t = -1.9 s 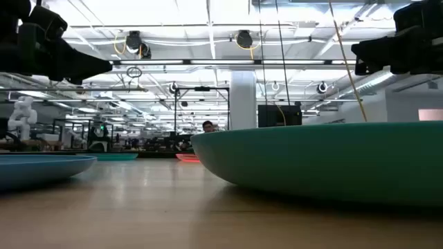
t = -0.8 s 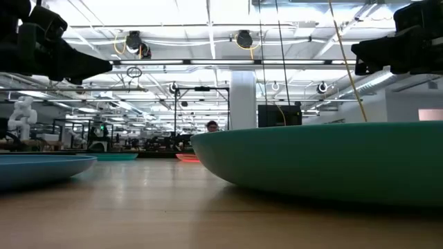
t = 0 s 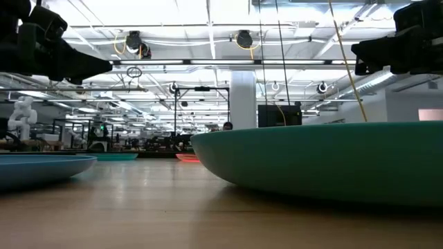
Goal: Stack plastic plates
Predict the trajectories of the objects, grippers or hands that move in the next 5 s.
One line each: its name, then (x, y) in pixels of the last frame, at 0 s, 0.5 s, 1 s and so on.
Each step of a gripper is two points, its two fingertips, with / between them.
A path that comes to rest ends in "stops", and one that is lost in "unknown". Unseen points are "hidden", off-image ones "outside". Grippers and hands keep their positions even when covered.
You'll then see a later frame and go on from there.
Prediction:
robot's left gripper: (111, 67)/(108, 65) (111, 67)/(108, 65) (112, 50)/(109, 45) (110, 35)/(107, 28) (109, 4)/outside (116, 20)/(115, 16) (115, 28)/(113, 23) (115, 28)/(113, 23) (114, 31)/(113, 26) stops
robot's right gripper: (359, 50)/(353, 53) (359, 50)/(353, 52) (359, 31)/(353, 36) (340, 40)/(337, 45) (316, 41)/(315, 46) (293, 30)/(293, 34) (287, 35)/(288, 40) (282, 38)/(286, 45) (325, 80)/(330, 85) (352, 108)/(356, 110) (346, 107)/(358, 113)

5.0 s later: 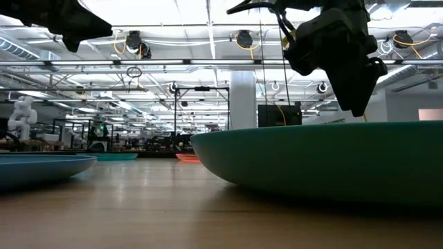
green plastic plate: (343, 163) (343, 163) (343, 163) (327, 163) (290, 130) (244, 76) (189, 32) (103, 57) (55, 85) (39, 93) (29, 98)
robot's left gripper: (114, 33)/(112, 28) (113, 34)/(112, 29) (113, 34)/(112, 29) (113, 34)/(112, 29) (113, 34)/(112, 29) (114, 33)/(112, 28) (114, 29)/(113, 24) (115, 22)/(114, 17) (116, 7)/(115, 1) (116, 2)/outside (116, 1)/outside
robot's right gripper: (346, 107)/(358, 113) (375, 134)/(383, 137) (358, 147)/(366, 152) (346, 150)/(347, 150) (350, 148)/(350, 148) (304, 108)/(304, 108) (234, 72)/(234, 72) (178, 95)/(178, 95) (133, 96)/(133, 96) (119, 95)/(119, 95) (101, 96)/(102, 96)

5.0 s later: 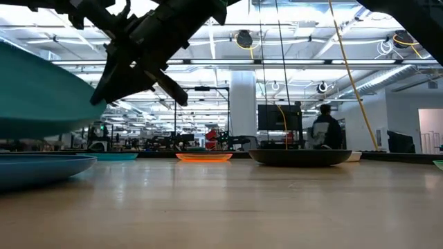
green plastic plate: (29, 98) (36, 109) (39, 119) (31, 145) stops
robot's right gripper: (101, 96)/(102, 96) (113, 105)/(113, 106) (112, 106)/(115, 108) (106, 101)/(116, 108) (125, 109)/(133, 112) (118, 127)/(119, 127) (102, 127)/(102, 127) (104, 124)/(104, 124) (112, 125)/(112, 125) (109, 139)/(109, 139) (88, 135)/(88, 135)

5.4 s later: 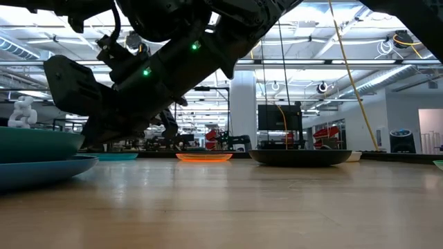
robot's left gripper: (116, 5)/outside (116, 6)/(115, 0) (116, 15)/(114, 8) (128, 40)/(128, 34) (160, 44)/(161, 37) (179, 50)/(180, 44) (206, 42)/(208, 36) (223, 60)/(226, 57) (219, 68)/(222, 65) (209, 82)/(212, 81) (210, 81)/(212, 80)
robot's right gripper: (89, 133)/(89, 133) (140, 101)/(140, 101) (224, 96)/(224, 96) (259, 87)/(259, 87) (269, 39)/(269, 39) (301, 24)/(301, 24) (318, 19)/(318, 19) (316, 22)/(316, 22) (300, 38)/(300, 38) (330, 105)/(330, 105) (336, 131)/(341, 132)

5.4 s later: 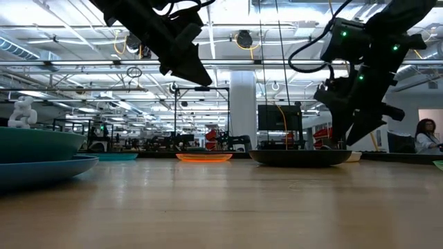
black plastic plate: (300, 158) (300, 158) (295, 158) (285, 158) (281, 153) (273, 137) (245, 105) (206, 66) (163, 43) (115, 42) (67, 41)
robot's left gripper: (208, 83)/(211, 82) (209, 82)/(211, 81) (209, 81)/(212, 80) (209, 78)/(212, 77) (196, 45)/(197, 43) (165, 15)/(165, 12) (138, 7)/(139, 5) outside outside outside outside
robot's right gripper: (332, 142)/(346, 144) (329, 154)/(343, 155) (322, 161)/(332, 162) (320, 160)/(323, 160) (315, 149)/(315, 149) (300, 129)/(300, 129) (275, 104)/(275, 104) (243, 75)/(243, 75) (198, 66)/(198, 66) (143, 60)/(144, 60) (112, 62)/(112, 63)

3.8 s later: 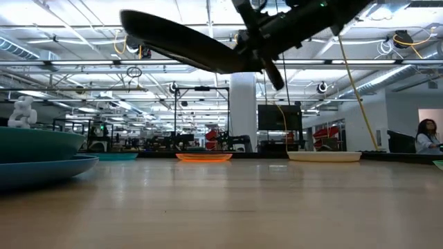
black plastic plate: (183, 43) (135, 42) (86, 41) (38, 40) (21, 61) (29, 79) hidden hidden hidden hidden hidden
robot's right gripper: (218, 68)/(218, 68) (163, 62)/(163, 62) (126, 61)/(126, 61) (97, 67)/(98, 68) (71, 75)/(72, 75) (84, 90)/(84, 90) (89, 109)/(91, 111) (87, 105)/(92, 108) (78, 98)/(99, 113) (119, 92)/(140, 103) (236, 107)/(236, 103)

